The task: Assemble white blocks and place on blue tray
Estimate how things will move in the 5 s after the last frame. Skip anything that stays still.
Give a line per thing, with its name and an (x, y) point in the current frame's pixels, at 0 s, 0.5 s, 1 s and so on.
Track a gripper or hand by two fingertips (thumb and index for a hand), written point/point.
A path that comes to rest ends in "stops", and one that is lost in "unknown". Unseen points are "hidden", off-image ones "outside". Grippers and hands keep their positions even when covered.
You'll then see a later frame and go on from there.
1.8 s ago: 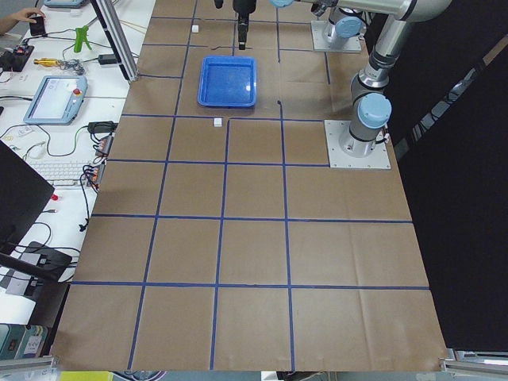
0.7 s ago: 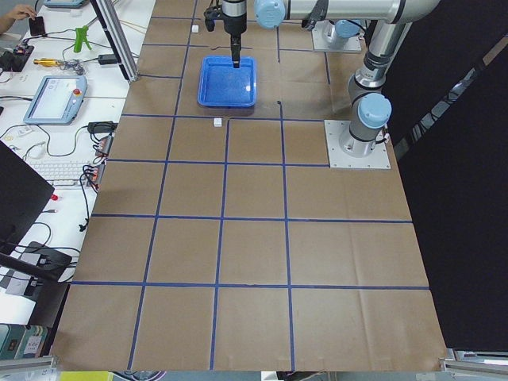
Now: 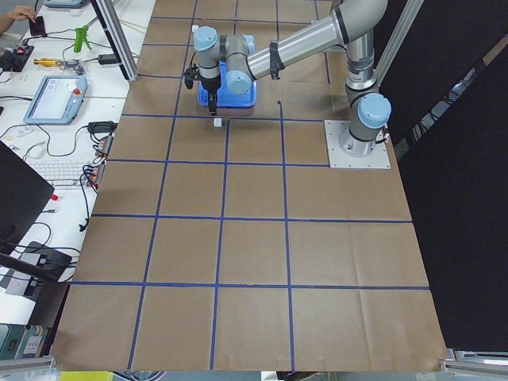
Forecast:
small white block: (217, 122) (217, 122) (217, 118) (216, 112) (215, 106) (221, 98) (227, 91) (233, 84) stops
human hand: (29, 18)/(36, 22) (28, 13)/(36, 14) (23, 19)/(31, 18) (16, 31)/(23, 29) (9, 43)/(14, 40) outside outside outside outside outside outside
robot's left gripper: (215, 111)/(216, 96) (217, 128)/(217, 114) (218, 130)/(218, 118) (216, 127)/(217, 121) (212, 112)/(215, 107) (219, 93)/(225, 91) (227, 85)/(234, 86) (230, 86)/(236, 86) (229, 84)/(242, 86) (228, 67)/(246, 68) (236, 46)/(256, 46)
robot's right gripper: outside outside outside outside outside outside outside outside outside (212, 5)/(196, 4) (208, 19)/(193, 18)

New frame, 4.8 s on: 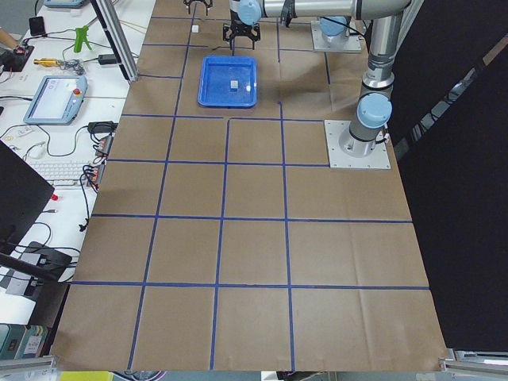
small white block: (195, 29) (195, 29) (195, 29) (195, 28) (195, 26) (198, 26) (200, 25) (214, 43) (222, 59) (229, 72) (231, 75)
robot's left gripper: (232, 51)/(252, 51) (241, 45)/(261, 42) (242, 49)/(258, 40) (238, 53)/(246, 39) (236, 51)/(236, 35) stops
robot's right gripper: (209, 16)/(193, 14) (207, 24)/(192, 22) (207, 28)/(192, 26) (205, 30)/(194, 28) (201, 29)/(195, 28) (198, 21)/(192, 21) (207, 28)/(201, 28) (219, 44)/(212, 44) (227, 63)/(220, 62) (235, 73)/(229, 72) (237, 78)/(231, 77)

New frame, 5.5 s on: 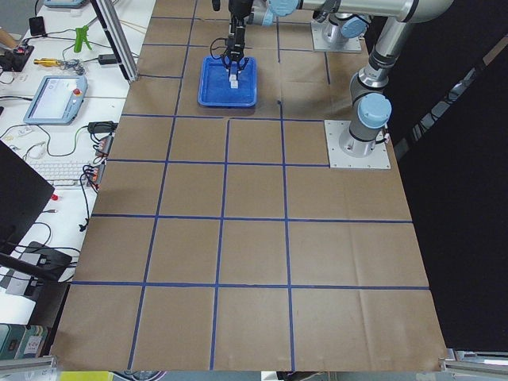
robot's right gripper: (238, 79)/(231, 78) (238, 79)/(231, 78) (239, 80)/(232, 80) (239, 81)/(233, 80) (240, 81)/(233, 81) (241, 82)/(234, 82) (240, 82)/(233, 82) (240, 82)/(234, 82) (241, 82)/(233, 81) (242, 82)/(231, 80) (240, 72)/(223, 69)

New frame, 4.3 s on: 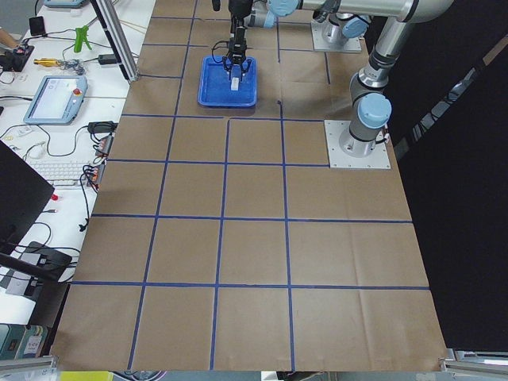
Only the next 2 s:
robot's right gripper: (242, 82)/(232, 81) (241, 76)/(225, 73) (242, 60)/(225, 56) (238, 33)/(225, 26) (240, 3)/outside

